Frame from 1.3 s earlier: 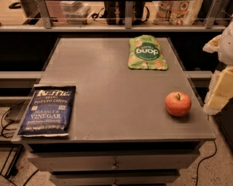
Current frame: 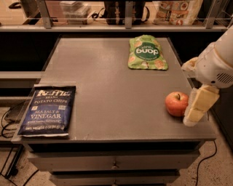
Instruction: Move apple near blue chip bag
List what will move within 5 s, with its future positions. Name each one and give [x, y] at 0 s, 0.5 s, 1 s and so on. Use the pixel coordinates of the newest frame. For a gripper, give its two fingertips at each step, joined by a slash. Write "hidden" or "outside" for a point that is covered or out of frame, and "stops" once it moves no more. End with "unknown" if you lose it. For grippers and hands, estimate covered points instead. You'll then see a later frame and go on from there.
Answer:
red apple: [178, 104] [178, 104] [179, 108] [174, 96] [169, 85] [147, 76] [138, 81] [115, 93] [98, 102] [86, 105] [78, 109]
robot gripper: [188, 123]/[183, 68] [179, 128]/[175, 84] [175, 125]/[174, 98] [170, 112]/[169, 86] [165, 100]/[165, 74] [142, 92]/[143, 66] [134, 97]/[134, 72] [112, 108]/[112, 83] [95, 117]/[94, 91] [83, 121]/[83, 95] [74, 126]/[75, 98]

